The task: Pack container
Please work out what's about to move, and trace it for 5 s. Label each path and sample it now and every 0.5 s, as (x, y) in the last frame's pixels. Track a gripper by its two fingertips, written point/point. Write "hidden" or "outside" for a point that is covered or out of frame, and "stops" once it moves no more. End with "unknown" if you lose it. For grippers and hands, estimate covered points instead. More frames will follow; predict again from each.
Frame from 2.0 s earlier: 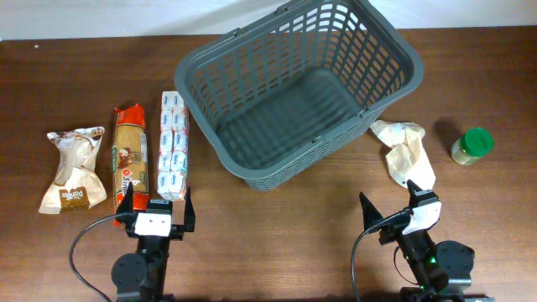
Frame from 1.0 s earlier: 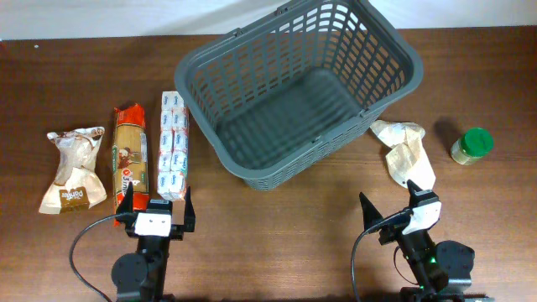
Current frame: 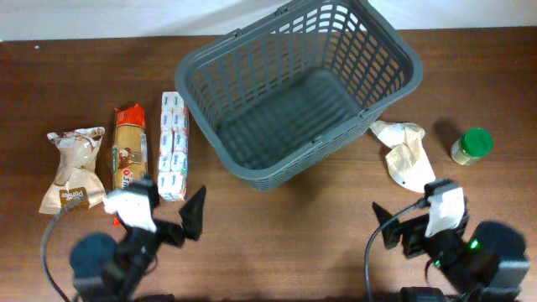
grey plastic basket: (297, 92) (297, 92) (297, 92) (297, 92) (297, 92) (295, 87) (295, 80) (302, 78) (308, 81) stops
robot's left gripper: (152, 179)/(198, 188) (125, 101)/(179, 107) (181, 140)/(181, 140) (252, 172)/(252, 172) (289, 185)/(289, 185) (284, 174)/(284, 174) (270, 178)/(270, 178) (251, 163)/(251, 163) (226, 147)/(226, 147) (164, 131)/(191, 140) (87, 142)/(153, 153)
robot's right gripper: (377, 205)/(422, 189) (408, 131)/(462, 117) (428, 92)/(428, 92) (399, 58)/(399, 58) (382, 59)/(382, 59) (383, 82)/(383, 82) (376, 100)/(376, 100) (367, 106)/(367, 106) (359, 119)/(359, 119) (396, 80)/(396, 80) (457, 58)/(457, 58)

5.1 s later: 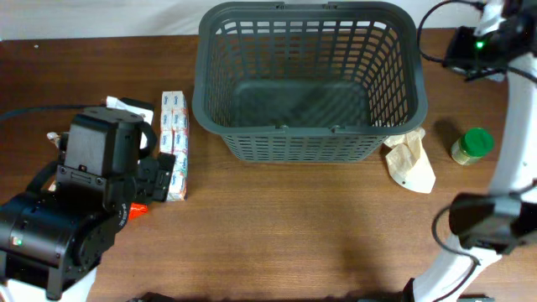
grey plastic basket: (310, 81) (303, 81) (289, 81) stops
white tissue multipack: (173, 146) (173, 146) (173, 146) (173, 146) (173, 146) (173, 146) (166, 140) (142, 102) (176, 44) (290, 46) (276, 92)
robot's left gripper: (86, 147)/(152, 158) (85, 158)/(151, 169) (82, 167)/(148, 171) (70, 151)/(128, 143) (130, 143)/(166, 147) (154, 135)/(190, 143) (163, 148)/(184, 150) (133, 96)/(138, 96) (188, 5)/(194, 11) (279, 59)/(279, 64) (271, 58)/(278, 97)
robot's right gripper: (449, 64)/(450, 64) (409, 66)/(409, 66) (411, 69)/(411, 69) outside outside stops

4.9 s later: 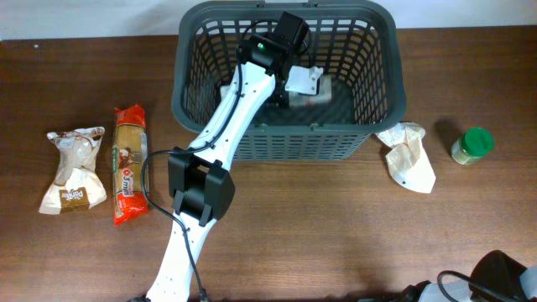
orange spaghetti packet: (131, 164) (131, 164) (131, 164) (131, 164) (131, 164) (130, 163) (128, 158) (122, 123) (155, 59) (281, 52) (280, 102)
robot's left gripper: (276, 68)/(276, 98) (198, 21)/(249, 49) (97, 99)/(147, 98) (103, 156)/(144, 146) (112, 166)/(150, 156) (120, 167)/(134, 164) (126, 165)/(127, 165) (112, 137)/(113, 137) (124, 32)/(124, 32) (280, 41)/(280, 41) (272, 101)/(272, 102)

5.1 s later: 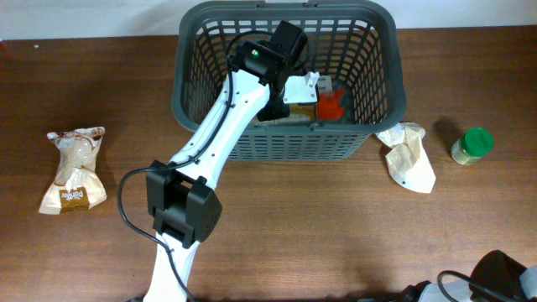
orange spaghetti packet: (279, 108) (279, 122) stops
beige bag with brown label: (75, 171) (75, 171) (75, 171) (75, 171) (76, 171) (83, 166) (85, 158) (78, 111) (135, 111) (153, 116) (153, 116)
robot's left gripper: (271, 96)/(273, 108) outside/(227, 12) (57, 96)/(108, 88) (55, 174)/(98, 160) (58, 188)/(97, 178) (65, 187)/(95, 181) (81, 185)/(81, 185) (66, 146)/(66, 146) (101, 23)/(101, 23) outside (94, 86)/(119, 89)

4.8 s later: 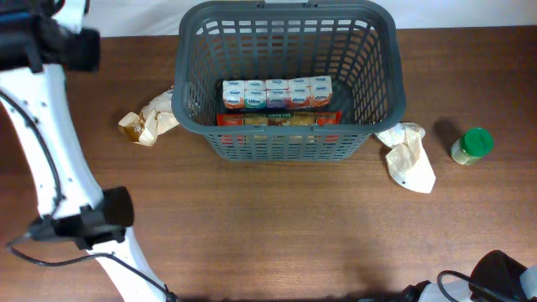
beige bag with brown label: (153, 116) (153, 116) (153, 117) (155, 122) (147, 124) (132, 127) (126, 128) (126, 128) (133, 131) (139, 135) (137, 140)
robot's left gripper: (69, 48)/(90, 51) (135, 113)/(155, 123) (130, 99)/(159, 119) (145, 123)/(163, 135) (155, 132)/(155, 132) (109, 113)/(109, 113) (89, 99)/(115, 106) (113, 129)/(145, 138) (121, 137)/(140, 142) (121, 143)/(151, 151) (118, 152)/(139, 160)

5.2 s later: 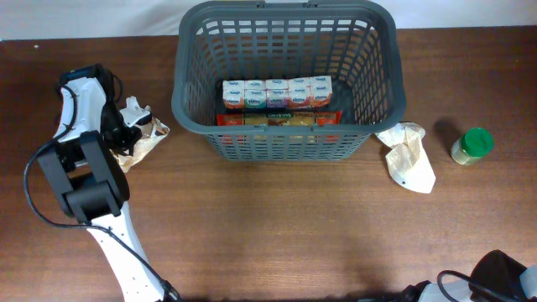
beige bag with brown label: (135, 143) (125, 117) (123, 39) (242, 32) (312, 97) (323, 114) stops
robot's left gripper: (127, 157)/(127, 157) (120, 139)/(120, 139) (88, 31)/(88, 31) (235, 1)/(235, 1) (309, 83)/(309, 83) (288, 49)/(312, 87) (102, 20)/(157, 20) (66, 82)/(114, 69) stops
robot's right gripper: outside outside outside outside outside outside outside (521, 99)/outside (485, 109)/(519, 136) (467, 128)/(500, 154) (456, 140)/(486, 166)

